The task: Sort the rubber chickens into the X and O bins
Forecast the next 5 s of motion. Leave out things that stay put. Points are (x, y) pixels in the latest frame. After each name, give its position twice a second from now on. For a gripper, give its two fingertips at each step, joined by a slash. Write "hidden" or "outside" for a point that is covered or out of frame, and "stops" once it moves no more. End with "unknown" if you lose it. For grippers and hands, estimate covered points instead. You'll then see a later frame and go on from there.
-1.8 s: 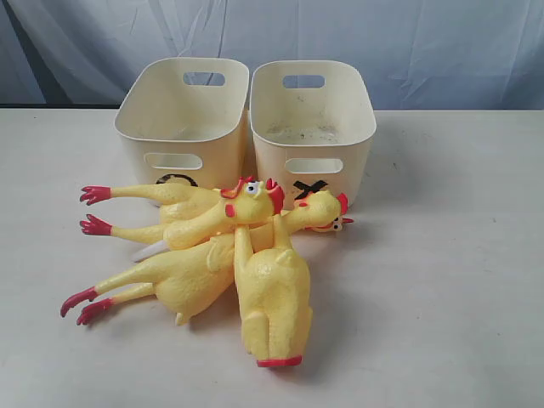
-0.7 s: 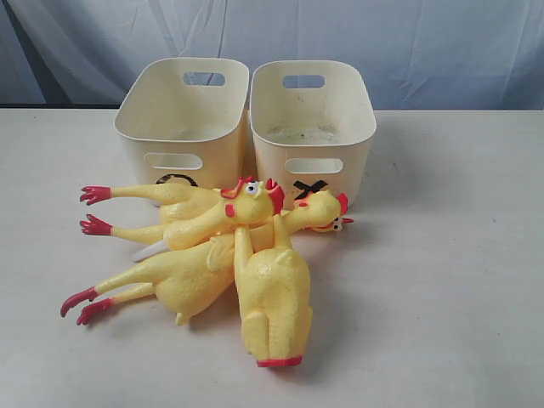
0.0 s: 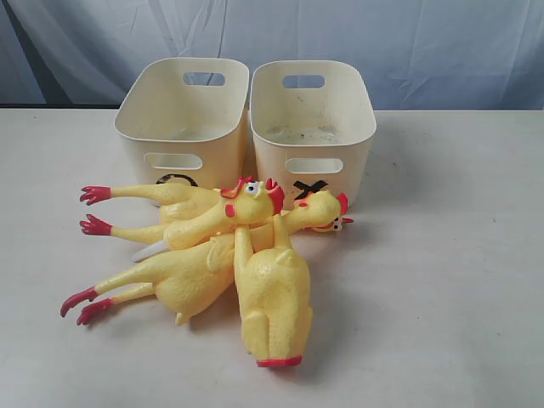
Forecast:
robot's right gripper: outside outside outside outside (542, 200)/(542, 200) (432, 157)/(432, 157) (349, 212)/(349, 212) (289, 215)/(329, 174) (252, 200)/(291, 159) (253, 218)/(290, 178) (251, 218)/(288, 178)

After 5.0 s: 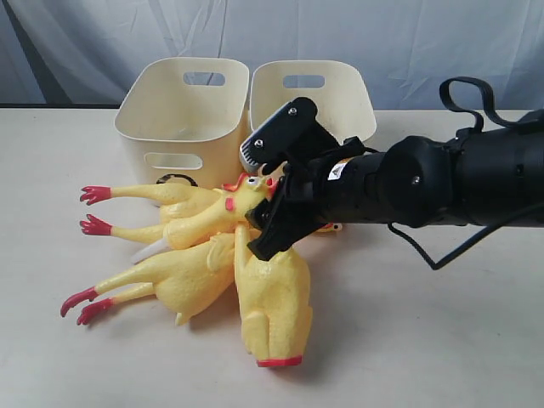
detached rubber chicken head and neck: (218, 215) (209, 218) (208, 178) (207, 139) (215, 94) (256, 23) (289, 72) (303, 100) (293, 117) (291, 139) (291, 143)
robot's right gripper: (251, 218)/(288, 178) (250, 207)/(262, 194) (250, 202)/(261, 190) (252, 157)/(263, 145) (258, 105)/(270, 95) (291, 34)/(298, 30) (344, 58)/(351, 55) (317, 113)/(323, 109) (307, 109)/(312, 106) (298, 112)/(344, 86) (280, 101)/(332, 80)

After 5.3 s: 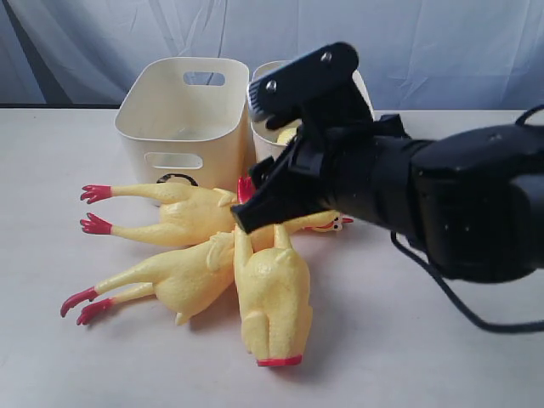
headless rubber chicken body: (272, 285) (272, 285) (272, 285) (272, 285) (272, 285) (272, 284) (267, 283) (252, 262) (281, 166) (330, 55) (314, 47)
robot's right gripper: (254, 177)/(303, 146) (271, 252)/(317, 213) (263, 286)/(317, 271) (277, 306)/(332, 299) (278, 324)/(331, 312) (260, 320)/(311, 306) (272, 316)/(299, 309) (254, 297)/(276, 290) (291, 209)/(313, 206) (332, 96)/(355, 94) (303, 58)/(321, 54)

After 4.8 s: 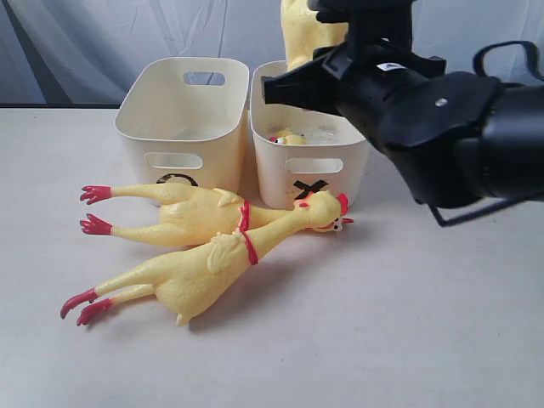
headless rubber chicken body: (318, 25) (308, 78) (319, 92) (319, 93) (318, 112) (318, 134) (318, 148) stops
robot's right gripper: (315, 62)/(335, 60) (304, 87)/(319, 79) (321, 101)/(336, 92) (322, 102)/(336, 93) (313, 107)/(351, 85) (348, 48)/(396, 25) (443, 46)/(494, 24) outside outside outside (532, 242)/(532, 242)

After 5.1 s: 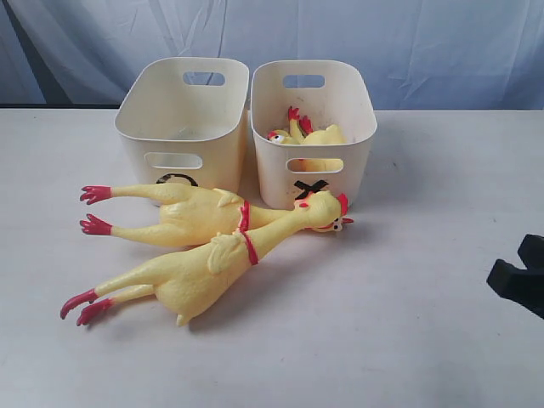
whole yellow rubber chicken: (206, 266) (206, 266) (206, 266) (206, 266) (207, 267) (211, 270) (231, 284) (216, 224) (193, 145) (175, 85) (158, 30)
robot's left gripper: outside (70, 135)/(97, 154) (165, 215)/(185, 246) (180, 235)/(203, 276) (187, 254)/(204, 284) (201, 273)/(206, 282) (212, 283)/(217, 289) (227, 267)/(231, 271) (192, 156)/(199, 158) (128, 18)/(136, 19) outside
robot's right gripper: (528, 244)/(528, 244) (502, 246)/(502, 246) (496, 247)/(496, 247) (494, 248)/(494, 248) (493, 248)/(493, 248) (492, 248)/(492, 248) (492, 248)/(492, 248) (492, 248)/(492, 248) (492, 248)/(492, 248) (490, 249)/(490, 249) (484, 251)/(484, 251)

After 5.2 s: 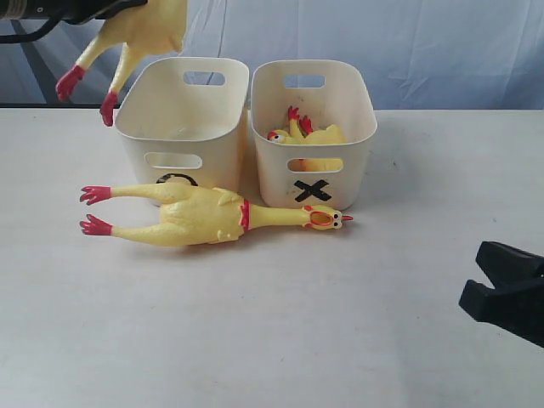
whole yellow rubber chicken: (151, 8) (172, 18) (195, 46) (202, 83) (209, 95) (212, 100) stops
robot's left gripper: outside (159, 10)/(165, 10) (191, 36)/(196, 36) (199, 72)/(204, 73) (200, 74)/(212, 75) (203, 73)/(220, 75) (197, 69)/(227, 71) (188, 20)/(212, 20) (143, 20)/(146, 16) outside (119, 40)/(120, 40)
robot's right gripper: (484, 251)/(484, 251) (482, 251)/(482, 251) (479, 249)/(479, 249) (478, 245)/(478, 245) (477, 242)/(477, 242) (477, 242)/(477, 242) (480, 240)/(480, 240) stops

